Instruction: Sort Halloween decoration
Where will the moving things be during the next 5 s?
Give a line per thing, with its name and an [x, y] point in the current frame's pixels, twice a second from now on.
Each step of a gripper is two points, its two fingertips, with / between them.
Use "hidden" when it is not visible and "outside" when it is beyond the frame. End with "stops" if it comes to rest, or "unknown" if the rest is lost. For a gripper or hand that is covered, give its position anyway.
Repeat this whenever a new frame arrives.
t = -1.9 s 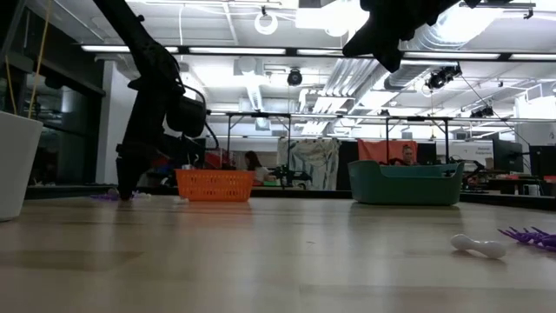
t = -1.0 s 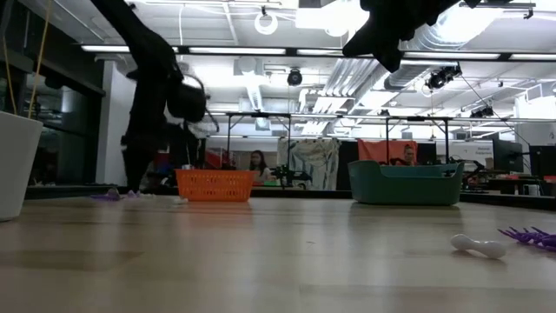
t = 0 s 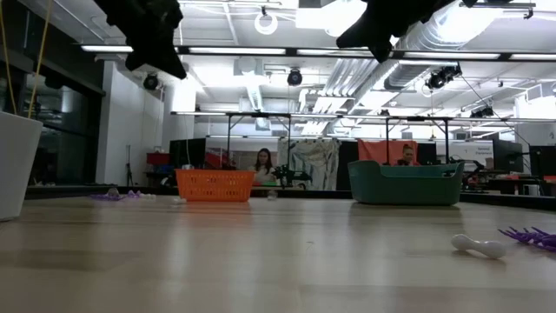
small grey skull: [272, 196] [302, 198] [302, 199] [302, 199] [302, 199] [303, 199] [305, 200] [305, 198] [304, 195] hidden hidden
green plastic basket: [406, 183] [406, 183] [406, 183] [406, 183] [406, 183] [401, 181] [394, 177] [394, 179] stops
robot's left gripper: [184, 78]/[184, 78] [187, 88]/[187, 88] [197, 44]/[197, 44] [193, 37]/[193, 37] stops
robot's right gripper: [338, 44]/[338, 44] [334, 45]/[334, 45] [290, 84]/[294, 91] [285, 171]/[299, 173] [298, 188]/[314, 189] [296, 202]/[313, 202] [296, 203]/[312, 203] [303, 202]/[307, 202] [295, 172]/[299, 173] [305, 80]/[307, 82] [333, 32]/[334, 37]

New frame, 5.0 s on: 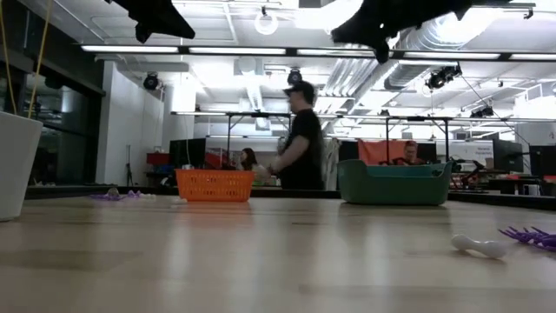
robot's left gripper: [193, 37]/[193, 37] [195, 36]/[195, 35] [195, 36]/[195, 36] [195, 36]/[195, 36] [194, 36]/[194, 36] [194, 36]/[194, 36] [194, 36]/[194, 36] [195, 33]/[195, 33] [162, 114]/[165, 113] [118, 161]/[130, 163] [111, 185]/[126, 185]
robot's right gripper: [333, 32]/[334, 37] [342, 14]/[342, 20] [365, 100]/[369, 104] [378, 164]/[383, 166] [371, 173]/[380, 174] [353, 151]/[367, 155] [323, 33]/[327, 43] outside outside [316, 12]/[316, 12] [318, 16]/[318, 16]

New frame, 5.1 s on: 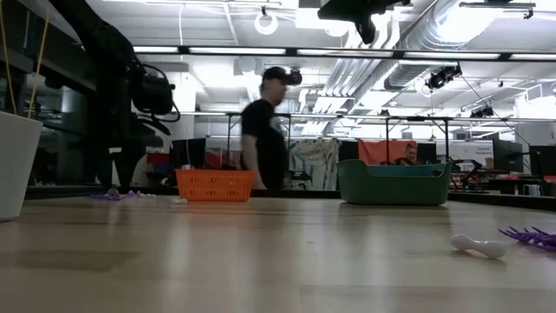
robot's left gripper: [107, 189]/[122, 189] [117, 192]/[133, 192] [111, 200]/[126, 201] [114, 201]/[121, 202] [118, 184]/[122, 185] [192, 62]/[194, 59] outside outside [293, 44]/[294, 41] [369, 114]/[371, 113] [368, 136]/[375, 136]
robot's right gripper: [318, 16]/[318, 16] [318, 17]/[318, 17] [318, 17]/[318, 17] [318, 17]/[318, 17] [318, 17]/[318, 17] [321, 29]/[321, 29] [315, 5]/[315, 5] [315, 1]/[315, 1] outside outside outside

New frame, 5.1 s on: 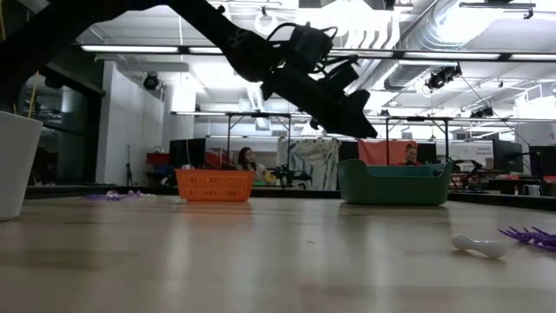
white toy bone: [479, 246] [479, 246] [479, 246] [479, 246] [479, 246] [479, 246] [479, 246] [479, 246] [480, 246] [474, 234] [447, 154]
robot's left gripper: [365, 136]/[374, 135] [299, 80]/[306, 74] outside outside outside outside outside stops
robot's right gripper: outside outside outside outside outside outside [481, 149]/[497, 163] [457, 223]/[486, 225] [461, 254]/[484, 252] [466, 232]/[467, 231] [442, 135]/[442, 135]

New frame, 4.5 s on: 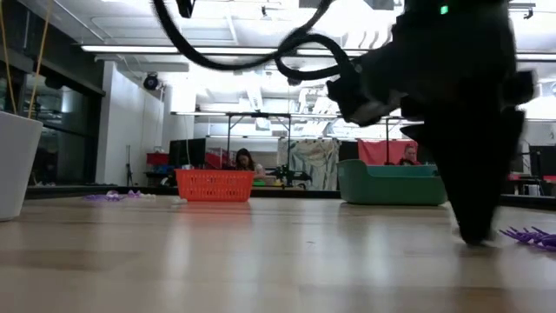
white toy bone: [474, 234] [447, 154] [402, 72] hidden hidden hidden hidden hidden hidden hidden hidden
robot's right gripper: [466, 232]/[467, 231] [442, 135]/[442, 135] [393, 74]/[393, 74] outside outside outside outside outside outside outside outside

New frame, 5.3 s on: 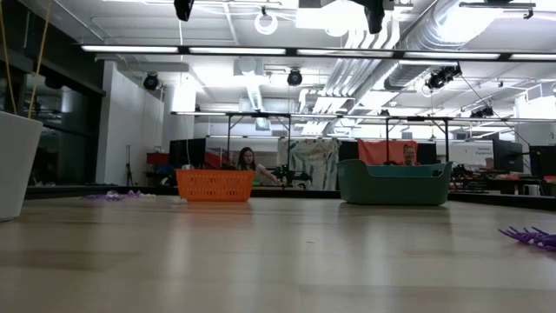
white toy bone: [180, 201] [180, 201] [180, 201] [180, 201] [181, 201] hidden hidden [309, 18] [467, 49] hidden hidden
robot's left gripper: outside [240, 34]/[241, 31] [175, 173]/[186, 172] [172, 202]/[185, 203] [175, 209]/[176, 209] [231, 93]/[231, 93] [261, 5]/[261, 5] [302, 25]/[302, 25] [472, 52]/[472, 52] outside outside
robot's right gripper: outside outside [322, 1]/[322, 1] [322, 1]/[322, 1] [323, 5]/[323, 5] [323, 5]/[323, 5] outside outside outside outside outside

